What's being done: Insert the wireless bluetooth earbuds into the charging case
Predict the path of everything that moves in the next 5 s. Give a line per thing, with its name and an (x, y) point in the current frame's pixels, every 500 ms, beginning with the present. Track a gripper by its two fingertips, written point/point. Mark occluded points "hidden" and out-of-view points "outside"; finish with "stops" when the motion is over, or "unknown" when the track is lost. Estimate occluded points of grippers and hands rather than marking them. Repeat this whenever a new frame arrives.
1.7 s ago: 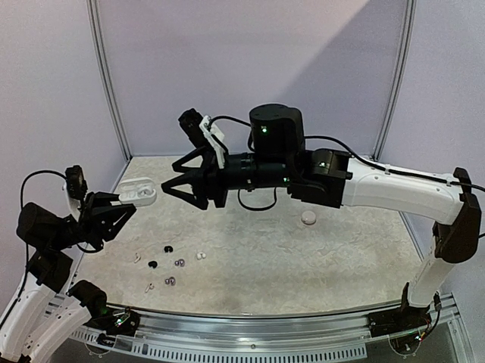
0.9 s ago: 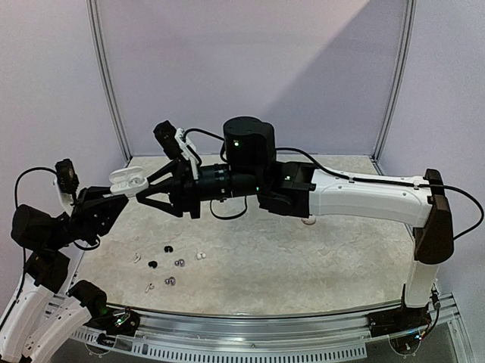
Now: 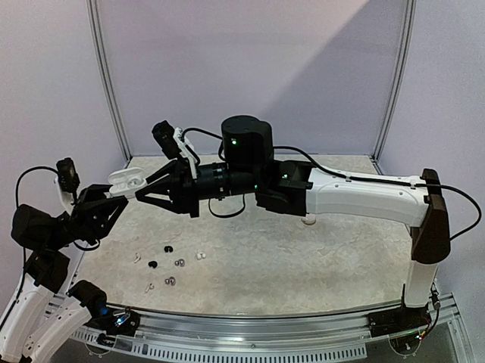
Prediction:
white charging case: (127, 183) (128, 182) (128, 182) (127, 186) (129, 186) (129, 185) (132, 187) (137, 194) (144, 207) (145, 214) (144, 216)
white earbud: (133, 182) (135, 182) (134, 181) (134, 184) (136, 183) (135, 182) (138, 186) (144, 195) (150, 208) (152, 217) (151, 219)
robot's left gripper: (127, 186)/(125, 197) (129, 186)/(127, 196) (130, 183)/(127, 195) (129, 183)/(126, 195) (134, 188)/(132, 198) (132, 190)/(131, 196) (133, 191)/(132, 197) (139, 198)/(138, 204) (144, 210)/(143, 218) (147, 216)/(146, 225) (146, 218)/(145, 227)
robot's right gripper: (137, 197)/(140, 189) (138, 196)/(141, 188) (138, 196)/(141, 189) (138, 199)/(141, 192) (139, 199)/(142, 191) (139, 199)/(142, 191) (139, 204)/(144, 189) (147, 219)/(159, 188) (161, 189)/(164, 175) (148, 217)/(148, 207) (149, 215)/(150, 211)

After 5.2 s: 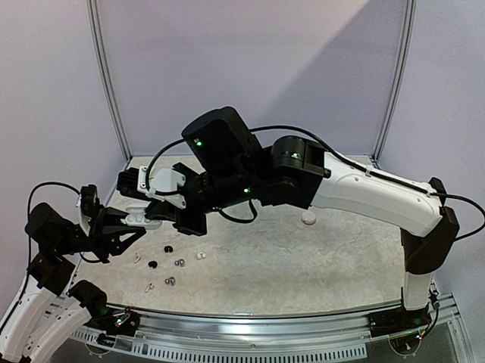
white earbud: (150, 220) (152, 222) (153, 222) (151, 223) (152, 218) (149, 211) (141, 212) (134, 222) stops
robot's right gripper: (149, 215)/(149, 211) (149, 218)/(149, 212) (150, 217)/(150, 215) (148, 214)/(149, 212) (151, 211)/(151, 210) (145, 200)/(145, 199) (133, 204)/(133, 203) (126, 218)/(126, 217) (130, 217)/(130, 216) (132, 220)/(132, 215) (129, 225)/(131, 212)

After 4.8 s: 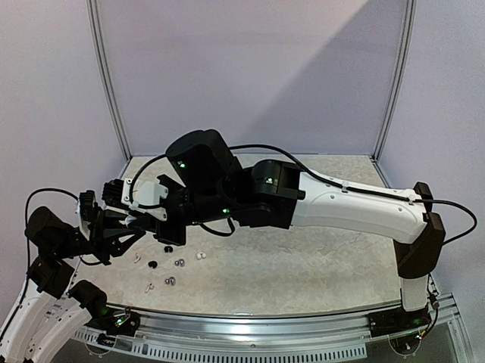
white charging case: (142, 221) (144, 215) (142, 207) (137, 201) (133, 194) (133, 201) (138, 220) (140, 231) stops
white earbud: (133, 222) hidden (134, 209) (129, 203) (124, 197) (124, 203) (129, 223) (131, 233) stops
white earbud: (201, 256) (201, 256) (201, 256) hidden hidden hidden hidden hidden hidden (242, 268) (242, 269)
robot's left gripper: (143, 220)/(143, 230) (144, 214)/(145, 223) (142, 209)/(143, 217) (128, 192)/(129, 199) (128, 192)/(129, 199) (132, 200)/(132, 208) (139, 224)/(137, 235) (142, 232)/(140, 244) stops
robot's right gripper: (131, 224)/(133, 213) (126, 208)/(128, 189) (180, 154)/(190, 140) (188, 239)/(198, 222) (194, 251)/(202, 235) (199, 257)/(203, 246) (204, 255)/(206, 250) (232, 268)/(235, 262) (237, 267)/(245, 255) (234, 253)/(237, 247) (241, 263)/(244, 257)

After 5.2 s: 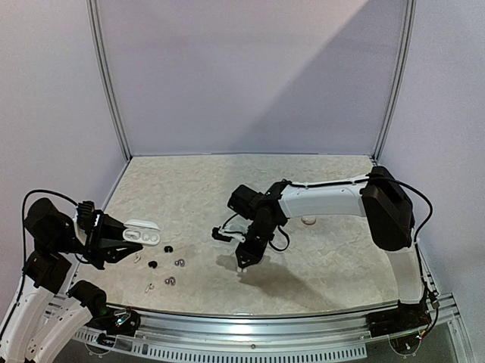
white charging case: (142, 232) (142, 231) (142, 231) (143, 230) (143, 221) (144, 219) (144, 219) (144, 219) (145, 219) stops
white earbud: (133, 235) (133, 234) (133, 234) (134, 232) (134, 224) (135, 222) (135, 222) (135, 221) (136, 222) (134, 225) hidden
white earbud: (242, 269) (241, 271) (240, 273) (228, 257) (166, 185) (148, 207) (151, 222) (152, 222) (153, 222) (151, 226) hidden
robot's left gripper: (143, 233)/(141, 244) (143, 232)/(141, 243) (143, 232)/(141, 243) (143, 231)/(142, 242) (144, 223)/(143, 233) stops
robot's right gripper: (241, 266)/(244, 261) (241, 270)/(242, 266) (240, 271)/(241, 270) (240, 264)/(240, 263) (168, 183)/(169, 181) (151, 217)/(151, 215) (152, 220)/(152, 218) (154, 223)/(154, 210) (148, 215)/(150, 200) (141, 200)/(145, 192) (148, 225)/(154, 196)

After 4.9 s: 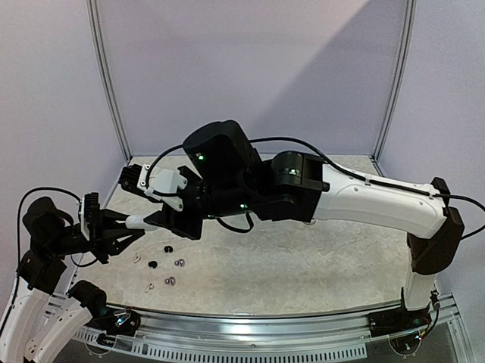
white charging case: (143, 222) (142, 224) (173, 215) (243, 228) (293, 251) (301, 255) stops
robot's left gripper: (142, 220)/(143, 231) (142, 222)/(142, 233) (142, 223)/(142, 234) (137, 200)/(145, 233) (134, 199)/(143, 234) (133, 200)/(143, 235) (134, 202)/(143, 238) (135, 204)/(145, 239) (135, 204)/(145, 239) (134, 202)/(145, 235) (140, 200)/(145, 209)
robot's right gripper: (147, 220)/(151, 201) (148, 227)/(154, 199) (151, 233)/(152, 224) (251, 222)/(256, 220) (294, 258)/(299, 259) (301, 245)/(320, 245) (327, 189)/(341, 184) (300, 208)/(320, 196) (300, 220)/(313, 215) (290, 216)/(301, 209) (172, 197)/(179, 176)

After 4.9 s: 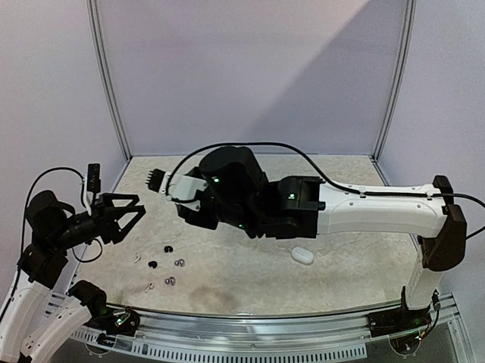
round pink charging case: hidden hidden hidden (149, 213) (149, 214) (152, 210) (181, 208) (208, 207) (212, 206) stops
robot's left gripper: (137, 197)/(143, 208) (143, 199)/(144, 207) (145, 202)/(145, 204) (145, 205)/(144, 209) (145, 208)/(144, 213) (145, 208)/(145, 214) (135, 183)/(145, 200) (134, 233)/(139, 247) (135, 249)/(140, 263) (138, 248)/(142, 259) (135, 250)/(139, 259)
robot's right gripper: (180, 198)/(188, 177) (152, 214)/(154, 192) (143, 218)/(144, 196) (153, 229)/(161, 186) (151, 213)/(158, 191) (154, 223)/(156, 218) (189, 208)/(193, 204) (216, 219)/(221, 216) (215, 214)/(220, 211) stops

